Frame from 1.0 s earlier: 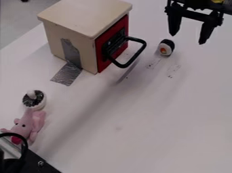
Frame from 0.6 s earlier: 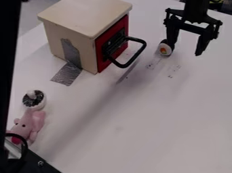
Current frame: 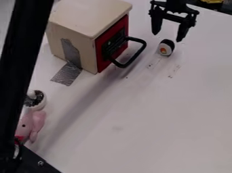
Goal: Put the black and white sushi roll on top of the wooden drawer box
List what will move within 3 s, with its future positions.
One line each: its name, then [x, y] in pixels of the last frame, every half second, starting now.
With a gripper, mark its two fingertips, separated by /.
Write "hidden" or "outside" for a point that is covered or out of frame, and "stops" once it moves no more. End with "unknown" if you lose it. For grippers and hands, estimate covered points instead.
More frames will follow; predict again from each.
black and white sushi roll: [166, 48] [165, 47] [164, 46] hidden hidden hidden [84, 19]
robot gripper: [155, 35]/[178, 42] [150, 48]/[171, 54] [153, 52]/[168, 56] [124, 32]/[138, 35] [94, 12]/[108, 15] [75, 7]/[93, 13] [62, 13]/[89, 24]

